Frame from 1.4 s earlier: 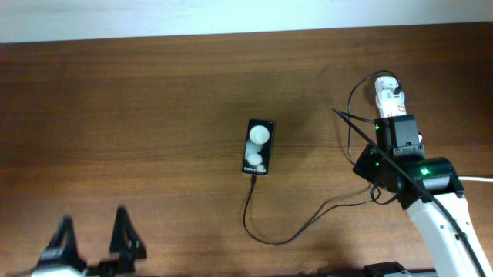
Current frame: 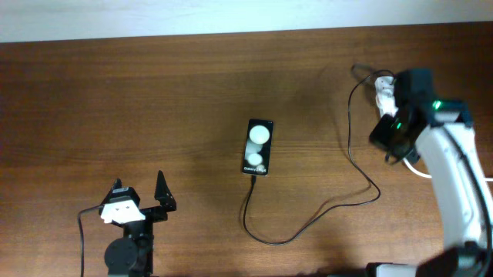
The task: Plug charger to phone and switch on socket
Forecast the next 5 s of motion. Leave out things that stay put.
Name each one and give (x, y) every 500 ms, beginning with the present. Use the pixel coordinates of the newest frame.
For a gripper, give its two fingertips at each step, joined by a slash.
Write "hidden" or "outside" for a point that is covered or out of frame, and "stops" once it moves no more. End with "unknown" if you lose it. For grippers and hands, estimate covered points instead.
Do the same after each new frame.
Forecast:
robot's right gripper: (388, 147)/(388, 147) (414, 116)/(414, 116) (410, 105)/(410, 105) (405, 106)/(405, 106) (403, 106)/(403, 107) stops

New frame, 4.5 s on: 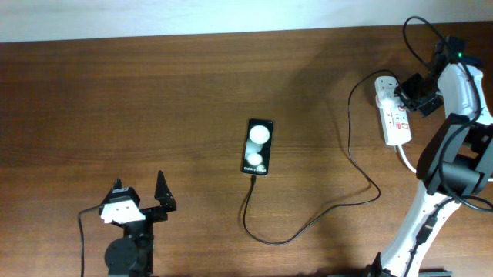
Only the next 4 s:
robot's right gripper: (402, 106)/(402, 106) (401, 107)/(401, 107) (380, 115)/(380, 115) (441, 104)/(441, 104) (424, 127)/(424, 127) (414, 189)/(473, 200) (378, 183)/(435, 173) (344, 168)/(388, 157) (345, 169)/(385, 162)

